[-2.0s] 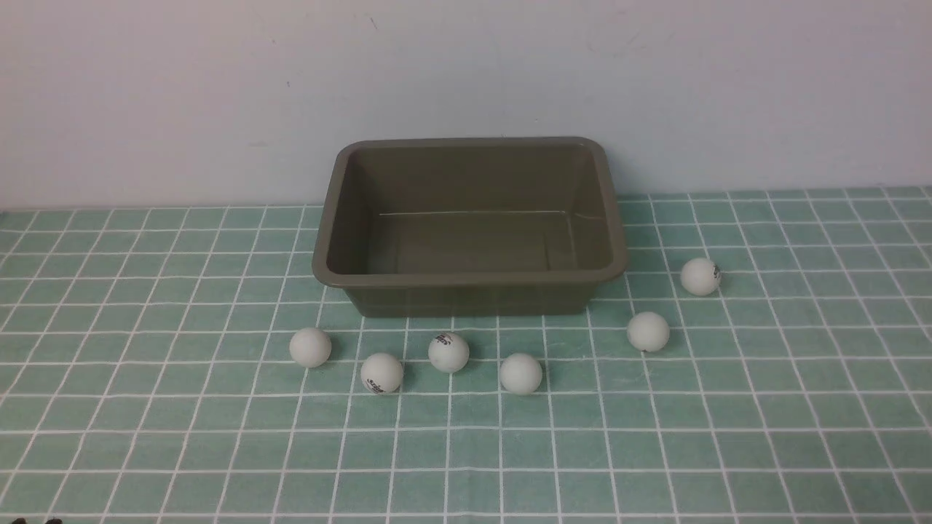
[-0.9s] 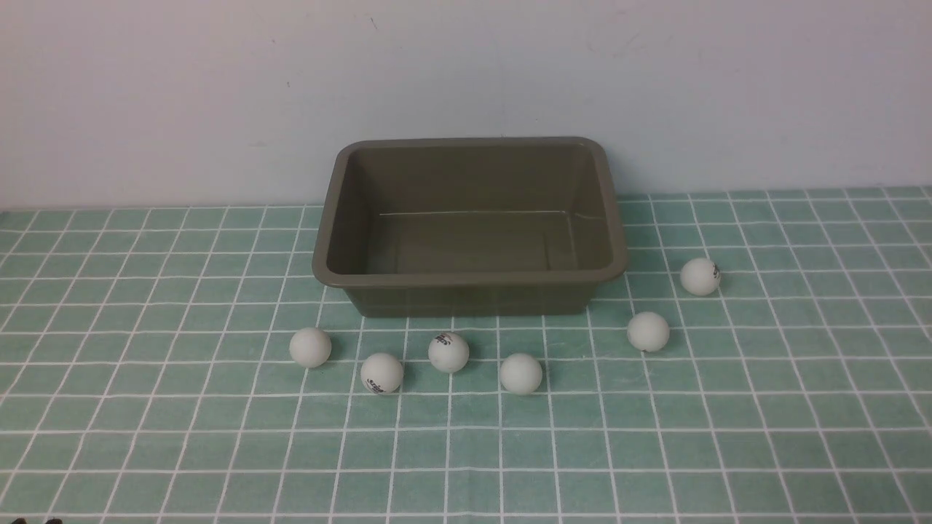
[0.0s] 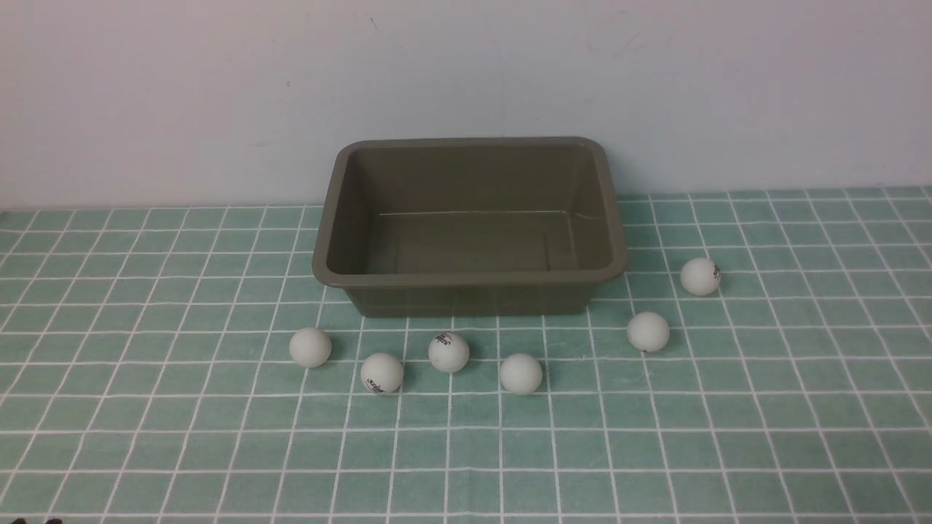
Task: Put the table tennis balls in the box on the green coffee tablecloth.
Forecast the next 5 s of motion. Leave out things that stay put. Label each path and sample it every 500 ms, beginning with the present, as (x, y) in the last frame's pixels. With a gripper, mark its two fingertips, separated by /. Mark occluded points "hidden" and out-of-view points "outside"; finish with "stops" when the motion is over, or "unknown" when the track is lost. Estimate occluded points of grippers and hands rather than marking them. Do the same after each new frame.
robot's left gripper: outside outside outside outside outside (60, 497)/(77, 493) (58, 489)/(73, 484) (66, 485)/(77, 478) (54, 475)/(76, 467) (71, 451)/(129, 467) (54, 370)/(117, 388)

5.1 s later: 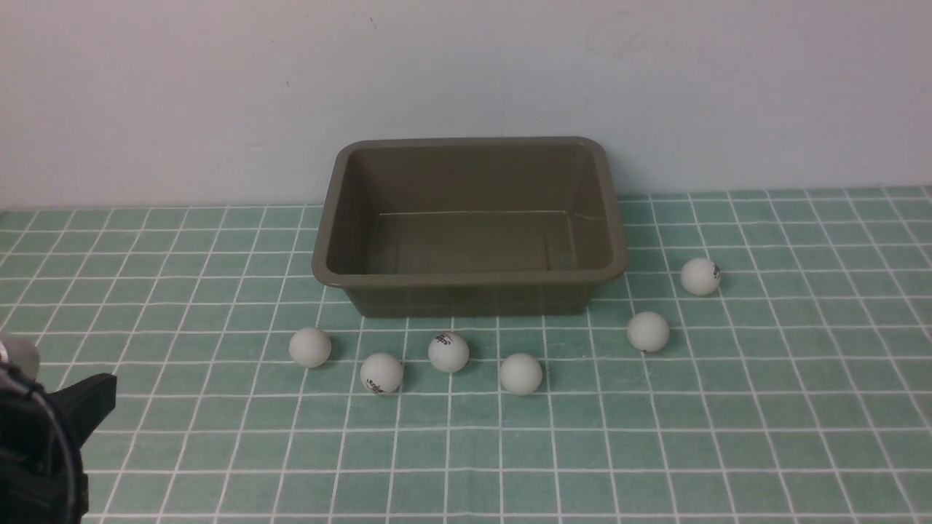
white table tennis ball: (700, 277) (700, 277) (700, 277) (700, 277) (700, 277) (700, 277) (700, 277) hidden hidden (568, 274) (566, 267)
robot's left gripper: (62, 371)/(123, 389) (59, 358)/(121, 376) (59, 358)/(121, 376) (61, 362)/(122, 379) (63, 368)/(124, 386) (63, 368)/(124, 386) (63, 368)/(124, 386) (72, 391)/(131, 410) (73, 393)/(132, 412) (70, 386)/(130, 404) (70, 386)/(130, 404)
robot's right gripper: (889, 374)/outside (770, 207)/(813, 189) (708, 248)/(747, 241) (697, 235)/(735, 227) (684, 260)/(719, 253) (683, 282)/(711, 278) (615, 140)/(636, 136) (546, 216)/(570, 198) (696, 129)/(728, 109) (726, 102)/(758, 88) (734, 223)/(766, 211)

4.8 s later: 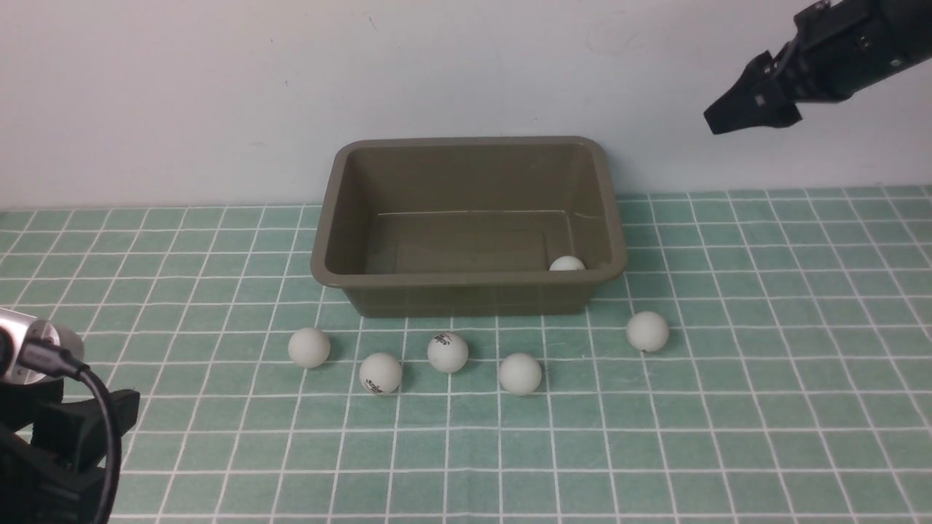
white table tennis ball: (566, 272) (565, 259) (562, 244) (559, 232) (561, 234) (544, 247) (546, 258) (543, 255) (539, 269) stops
white table tennis ball: (648, 332) (648, 332) (648, 332) (648, 332) (648, 332) (629, 221) (593, 195) (545, 218) (539, 243) stops
olive-brown plastic box: (469, 227) (469, 227) (469, 227) (469, 227) (469, 227) (455, 230) stops
robot's left gripper: (70, 386)/(130, 404) (70, 386)/(130, 404) (71, 389)/(131, 407) (71, 389)/(131, 408) (75, 400)/(134, 419) (75, 400)/(134, 419) (74, 397)/(134, 416) (74, 397)/(133, 416) (74, 396)/(133, 415) (129, 397)/(179, 409) (216, 310)/(259, 332)
robot's right gripper: (739, 157)/(772, 143) (686, 301)/(720, 286) (629, 307)/(664, 292) (627, 331)/(661, 316) (632, 316)/(659, 303) (599, 185)/(627, 175) (561, 205)/(586, 196) (533, 224)/(557, 208) (564, 127)/(604, 90) (661, 34)/outside (654, 73)/(695, 37)

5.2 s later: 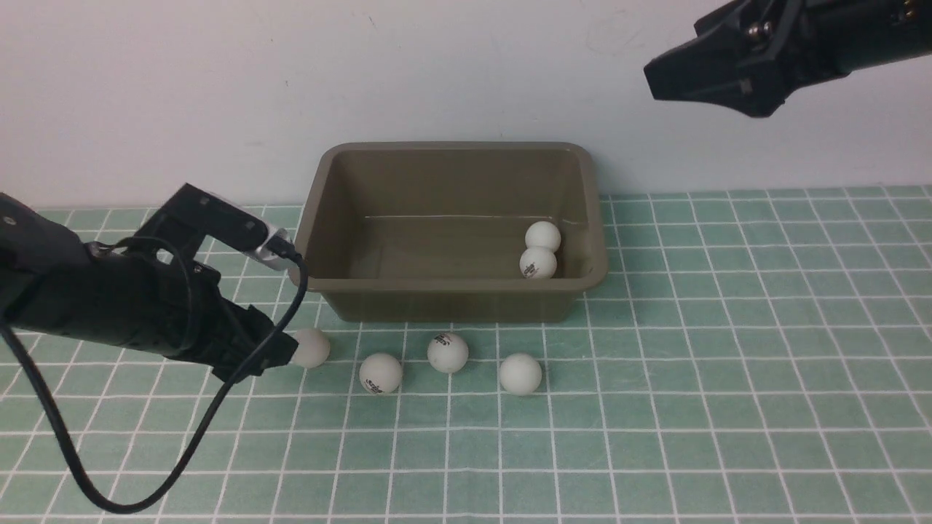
white table tennis ball: (309, 346) (309, 346) (301, 332) (299, 263) (318, 192) (362, 262) (368, 268) stops
robot's left gripper: (245, 320)/(285, 346) (282, 330)/(318, 352) (294, 335)/(319, 348) (261, 298)/(290, 312) (312, 160)/(339, 174) (308, 209)/(341, 226) (267, 111)/(308, 135) (192, 104)/(241, 134) (170, 131)/(215, 159) stops
robot's right gripper: (654, 76)/(695, 40) (654, 76)/(695, 40) (654, 77)/(695, 41) (656, 76)/(694, 42) (657, 76)/(695, 42) (652, 99)/(687, 64) (571, 230)/(604, 192) (554, 359)/(594, 338) (510, 373)/(548, 351) (491, 379)/(528, 359) (518, 383)/(543, 364)

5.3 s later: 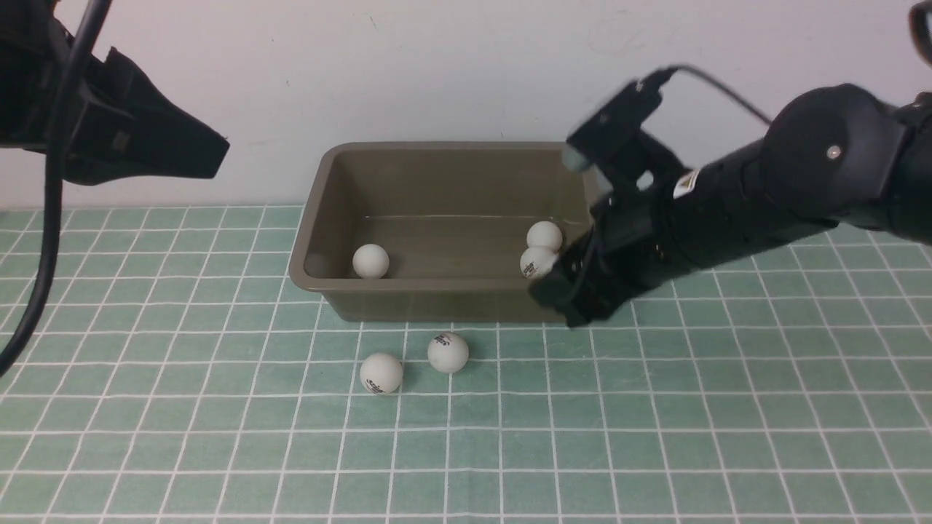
white table tennis ball: (537, 263) (537, 263) (542, 266) (543, 259) (542, 247) (542, 243) (541, 248) stops
white table tennis ball: (545, 237) (545, 237) (545, 225) (545, 215) stops
white table tennis ball: (382, 374) (382, 374) (382, 374) (382, 374) (382, 374) (382, 374) (382, 374) (382, 374) (382, 374) hidden (443, 279)
robot's left gripper: (170, 130)/(215, 159) (186, 125)/(230, 151) (194, 128)/(236, 156) (217, 141)/(255, 168) (243, 196)/(280, 209) (209, 345)/(245, 352) (319, 383)/(354, 403) (342, 373)/(383, 386) (367, 353)/(406, 362) (375, 369)/(403, 376) (425, 316)/(451, 329)
robot's right gripper: (542, 310)/(567, 282) (495, 212)/(521, 190) (507, 144)/(548, 109) outside outside outside (922, 114)/outside (915, 114)/outside (910, 126)/outside stops

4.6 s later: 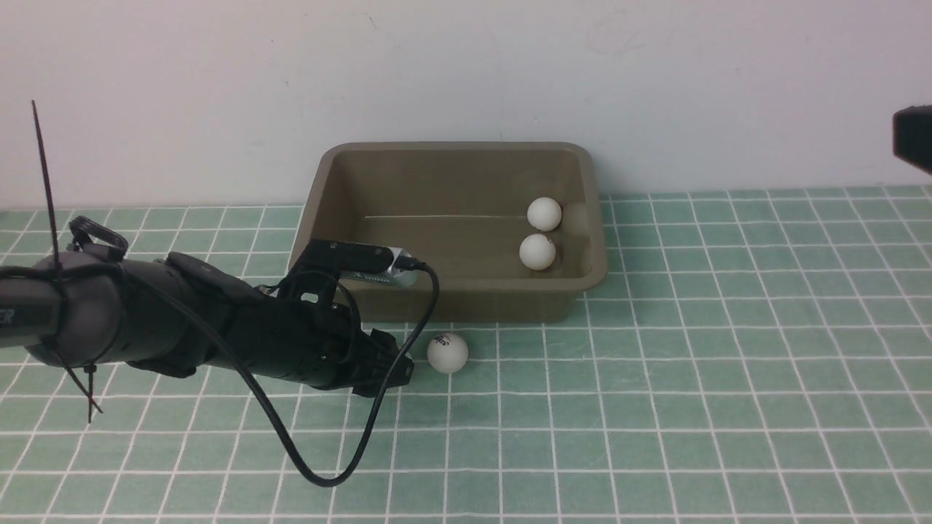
white table tennis ball: hidden (443, 279) (440, 220) (440, 266) (443, 259) (446, 252) stops
white table tennis ball: (449, 352) (449, 352) (449, 352) (449, 352) (449, 352) (449, 352) (449, 352) (449, 352) (449, 352) (498, 349) (565, 344)
robot's left gripper: (377, 366)/(406, 373) (426, 265)/(453, 279) (412, 207)/(449, 226) (390, 215)/(425, 231) (432, 400)/(458, 411) (432, 373)/(461, 383) (424, 365)/(472, 378) (435, 332)/(485, 339) (437, 360)/(484, 368) (463, 375)/(494, 385) (551, 306)/(584, 327)

